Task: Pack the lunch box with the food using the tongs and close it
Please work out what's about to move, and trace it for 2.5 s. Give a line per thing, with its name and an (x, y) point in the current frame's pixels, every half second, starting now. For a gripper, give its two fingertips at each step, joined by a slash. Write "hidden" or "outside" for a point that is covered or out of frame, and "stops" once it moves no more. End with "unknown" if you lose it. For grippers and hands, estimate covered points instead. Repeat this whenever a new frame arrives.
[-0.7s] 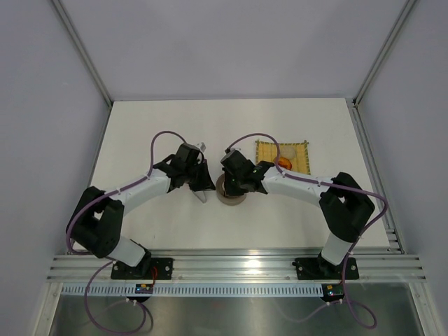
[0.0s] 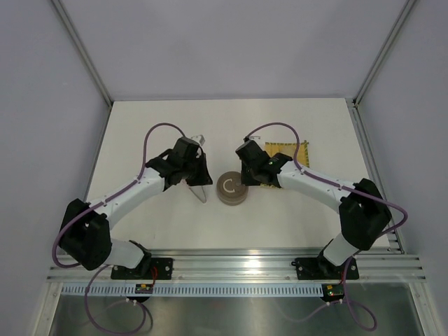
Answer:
robot's left gripper: (212, 182)/(212, 182) (220, 191)/(220, 191) (220, 191)/(220, 191) (224, 183)/(225, 183) (221, 166)/(221, 166) (170, 150)/(196, 150)
robot's right gripper: (245, 181)/(245, 181) (240, 184)/(240, 184) (239, 185)/(239, 185) (234, 196)/(234, 196) (243, 170)/(254, 170) (286, 169)/(312, 177)

